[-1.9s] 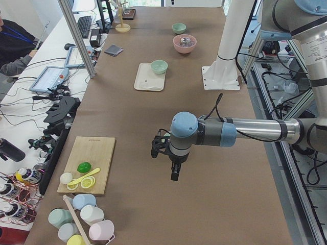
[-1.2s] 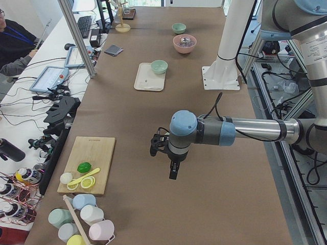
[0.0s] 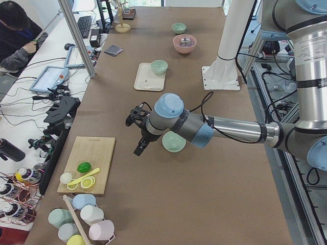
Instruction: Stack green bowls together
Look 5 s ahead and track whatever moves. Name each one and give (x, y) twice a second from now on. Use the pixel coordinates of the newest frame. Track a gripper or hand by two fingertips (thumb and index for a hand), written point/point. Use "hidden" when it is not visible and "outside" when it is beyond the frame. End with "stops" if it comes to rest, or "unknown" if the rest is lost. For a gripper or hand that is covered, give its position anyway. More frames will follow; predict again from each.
light green bowl: (174, 142) (174, 142) (174, 142) (174, 142) (174, 142) (174, 142) (174, 143) (173, 143) (173, 142) (173, 142) (169, 128)
reacher stick with green handle: (46, 27) (46, 26) (46, 26) (47, 25) (51, 22) (51, 20) (49, 17) (47, 13) (49, 14) (51, 16) (48, 16)
hand (person's right) on the left: (34, 42)/(36, 44) (35, 42)/(37, 44) (36, 41)/(38, 43) (37, 40)/(40, 41) (41, 37)/(44, 38) (40, 33)/(43, 34) (36, 30)/(39, 31) (32, 31)/(34, 32) (36, 30)/(39, 32) (41, 30)/(44, 31) (36, 31)/(39, 32)
robot's left gripper: (138, 153)/(148, 138) (137, 143)/(145, 127) (148, 147)/(155, 132) (157, 152)/(162, 137) (161, 156)/(166, 143) (165, 154)/(169, 145) (167, 153)/(170, 146) (168, 153)/(171, 147) (168, 152)/(171, 148) (169, 150)/(169, 149) (169, 140)/(169, 139)

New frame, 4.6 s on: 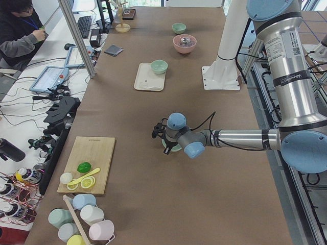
light green bowl: (173, 142) (168, 125) (164, 109) (163, 93) (163, 77) (163, 62) (162, 62) (161, 63) stops
reacher stick with green handle: (52, 16) (47, 16) (42, 16) (41, 16) (41, 16) (41, 16) (44, 17) (44, 18) (43, 18) stops
hand (person's right) on the left: (42, 30)/(44, 31) (35, 31)/(38, 33) (29, 33)/(31, 34) (27, 34)/(29, 35) (28, 34)/(31, 36) (30, 35)/(33, 37) (33, 37)/(35, 38) (32, 37)/(35, 38) (30, 37)/(33, 39) stops
robot's left gripper: (168, 149)/(169, 149) (169, 138)/(169, 137) (162, 116)/(162, 116) (157, 93)/(158, 92) (162, 74)/(162, 73) (162, 66)/(162, 66) (160, 67)/(160, 67) (160, 67)/(160, 67) (159, 69)/(159, 69) stops

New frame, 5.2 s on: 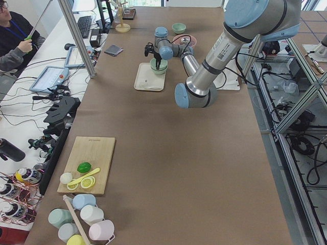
reacher stick with green handle: (41, 17) (50, 22) (59, 26) (65, 30) stops
hand (person's right) on the left: (29, 40)/(32, 41) (39, 39)/(42, 41) (49, 39)/(52, 41) (55, 38)/(59, 41) (54, 38)/(57, 41) (47, 39)/(51, 42) (41, 40)/(44, 43) (38, 41)/(41, 43) stops
robot's left gripper: (158, 70)/(158, 70) (158, 72)/(158, 71) (158, 71)/(158, 71) (157, 71)/(159, 66) (160, 73)/(162, 64) (153, 88)/(159, 80) (144, 113)/(153, 104) (141, 128)/(151, 118) stops
robot's right gripper: (168, 2)/outside (168, 2)/outside (168, 2)/outside (168, 2)/outside (168, 3)/outside (170, 5)/(169, 1) (173, 9)/(172, 5) (173, 15)/(172, 11) (173, 22)/(173, 18) (174, 25)/(174, 22) (179, 26)/(178, 23)

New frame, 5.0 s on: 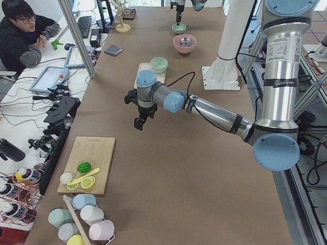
light green bowl: (179, 29) (178, 29) (178, 29) (173, 27) (161, 21) (151, 18) (153, 27) (155, 37) (156, 46) (157, 54) (158, 59)
robot's left gripper: (141, 130)/(151, 119) (141, 130)/(151, 119) (141, 130)/(151, 119) (141, 130)/(151, 120) (144, 137)/(154, 126) (145, 154)/(155, 141) (148, 179)/(156, 162) (151, 185)/(158, 167) stops
robot's right gripper: (178, 26)/(178, 23) (180, 26)/(179, 23) (179, 26)/(179, 26) (171, 23)/(171, 23) (157, 18)/(157, 18) (152, 13)/(152, 13) (153, 21)/(153, 21) (158, 33)/(159, 33) (159, 47)/(159, 46) (159, 53)/(159, 53) (161, 56)/(161, 55)

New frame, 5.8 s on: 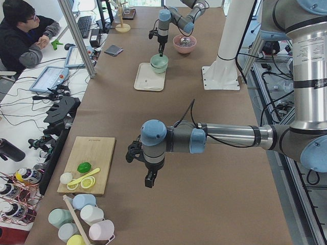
robot's left gripper: (151, 184)/(158, 166) (153, 184)/(160, 166) (153, 183)/(160, 165) (153, 183)/(160, 166) (154, 184)/(160, 166) (154, 184)/(161, 166) (156, 186)/(162, 168) (161, 182)/(164, 163) stops
robot's right gripper: (162, 57)/(162, 57) (162, 58)/(162, 57) (162, 58)/(162, 58) (162, 58)/(162, 58) (161, 60)/(162, 59) (158, 58)/(160, 53) (150, 46)/(152, 41) (148, 29)/(148, 24) (153, 13)/(152, 8) (164, 8)/(164, 2) (169, 8)/(170, 2)

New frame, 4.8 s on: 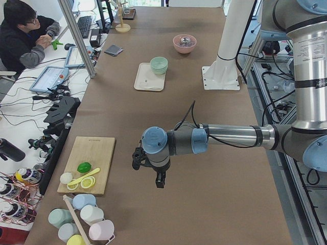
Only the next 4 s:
robot's left gripper: (162, 183)/(165, 164) (157, 178)/(161, 160) (155, 178)/(160, 160) (156, 180)/(160, 161) stops

